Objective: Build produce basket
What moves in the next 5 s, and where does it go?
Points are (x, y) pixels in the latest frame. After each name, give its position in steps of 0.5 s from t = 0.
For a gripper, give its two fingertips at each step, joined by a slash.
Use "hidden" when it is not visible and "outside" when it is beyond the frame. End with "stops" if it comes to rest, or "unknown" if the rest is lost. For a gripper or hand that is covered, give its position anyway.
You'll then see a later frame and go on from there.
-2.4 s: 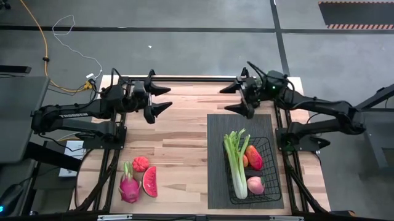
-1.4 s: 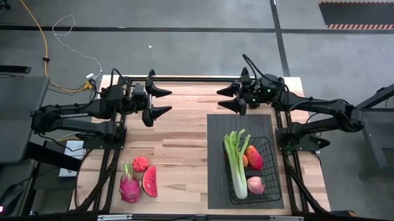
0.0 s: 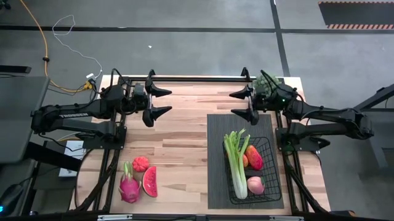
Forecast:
pink dragon fruit: (129, 186) (129, 186) (129, 186) (129, 186) (129, 187) (129, 188) (128, 185) (146, 143) (169, 115) (188, 114) (207, 113)
robot's left gripper: (172, 92)/(172, 107) (165, 127)/(168, 137) (132, 166)/(144, 171) (121, 180)/(135, 183) (121, 184)/(136, 188) (123, 182)/(137, 187) (124, 182)/(130, 187) (150, 137)/(152, 144) (171, 103)/(172, 112) (196, 102)/(196, 110) (206, 108)/(206, 117)
robot's right gripper: (231, 110)/(229, 96) (230, 109)/(229, 96) (229, 112)/(229, 99) (229, 113)/(229, 101) (229, 113)/(229, 101) (229, 113)/(229, 101) (229, 113)/(229, 101) (229, 112)/(229, 101) (229, 105)/(230, 96) (227, 108)/(227, 98) (218, 112)/(216, 100)

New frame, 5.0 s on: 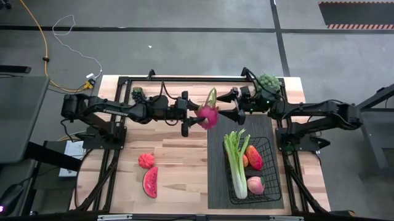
pink dragon fruit: (208, 113) (209, 115) (209, 115) (224, 111) (240, 107) (249, 127) (259, 156) (260, 162) stops
robot's left gripper: (206, 109)/(206, 117) (208, 111)/(208, 120) (207, 109)/(208, 120) (197, 98)/(199, 111) (173, 87)/(175, 100) (176, 92)/(177, 105) stops
robot's right gripper: (218, 112)/(216, 100) (211, 118)/(209, 107) (210, 117)/(209, 110) (218, 108)/(218, 103) (241, 107)/(241, 100) (244, 121)/(243, 116) (258, 155)/(258, 151) (257, 157)/(262, 154) (255, 159)/(261, 158) (253, 158)/(259, 156) (254, 160)/(267, 155)

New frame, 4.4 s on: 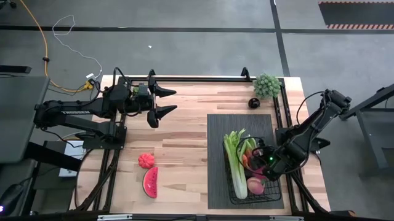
robot's left gripper: (176, 92)/(177, 106) (176, 92)/(177, 106) (176, 91)/(177, 104) (176, 93)/(177, 104) (176, 90)/(177, 101) (177, 94)/(177, 105) (177, 94)/(177, 106) (176, 97)/(174, 110) (173, 94)/(172, 106) (169, 83)/(173, 90) (160, 134)/(165, 139)
robot's right gripper: (254, 159)/(260, 157) (253, 162)/(267, 157) (252, 140)/(261, 137) (253, 131)/(255, 123) (242, 127)/(238, 113) (239, 116)/(235, 101) (239, 109)/(237, 96) (234, 110)/(234, 96) stops

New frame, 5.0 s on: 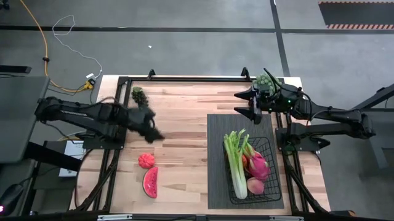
red ribbed tomato: (146, 161) hidden (146, 161) (146, 161) (147, 160) (148, 160) (156, 143) (182, 109) (203, 112) (207, 110) (211, 109)
robot's left gripper: (160, 134)/(165, 139) (141, 154)/(150, 158) (139, 156)/(149, 164) (139, 156)/(151, 163) (140, 156)/(152, 165) (140, 155)/(152, 164) (154, 141)/(162, 150) (183, 104)/(187, 117) (205, 107)/(208, 120) (209, 105)/(213, 118) (213, 103)/(217, 116)
robot's right gripper: (234, 108)/(234, 96) (234, 108)/(234, 96) (233, 110)/(234, 97) (233, 110)/(234, 97) (233, 110)/(234, 98) (233, 110)/(234, 98) (233, 108)/(234, 97) (225, 99)/(229, 101) (208, 107)/(210, 110) (206, 110)/(208, 114) (207, 108)/(207, 113)

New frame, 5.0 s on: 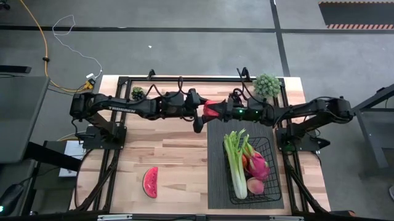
red ribbed tomato: (211, 109) (214, 107) (214, 107) (217, 104) (232, 101) (240, 122) (257, 166) (252, 182) (251, 187) (251, 189) (250, 191)
robot's left gripper: (213, 103)/(217, 116) (216, 102)/(220, 115) (216, 105)/(218, 119) (199, 99)/(201, 113) (175, 93)/(176, 105) (171, 94)/(172, 104) (171, 94)/(173, 105) (171, 94)/(173, 105) (171, 94)/(173, 105) (171, 93)/(173, 105) (170, 90)/(173, 100)
robot's right gripper: (207, 108)/(207, 113) (207, 109)/(206, 114) (207, 109)/(206, 113) (209, 107)/(209, 109) (224, 109)/(224, 102) (235, 132)/(232, 124) (255, 180)/(261, 173) (249, 194)/(263, 192) (248, 196)/(261, 194) (246, 195)/(261, 193) (250, 189)/(265, 183)

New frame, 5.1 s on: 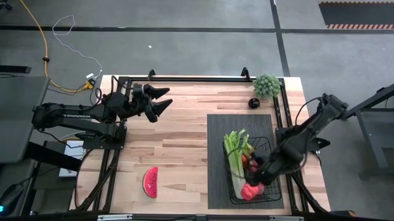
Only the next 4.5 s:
robot's right gripper: (250, 184)/(264, 177) (243, 141)/(253, 133) (240, 127)/(249, 118) (241, 125)/(249, 115) (240, 112)/(248, 108) (239, 103)/(248, 100) (238, 102)/(248, 99) (248, 102)/(262, 102) (249, 101)/(263, 104) (245, 102)/(259, 104)

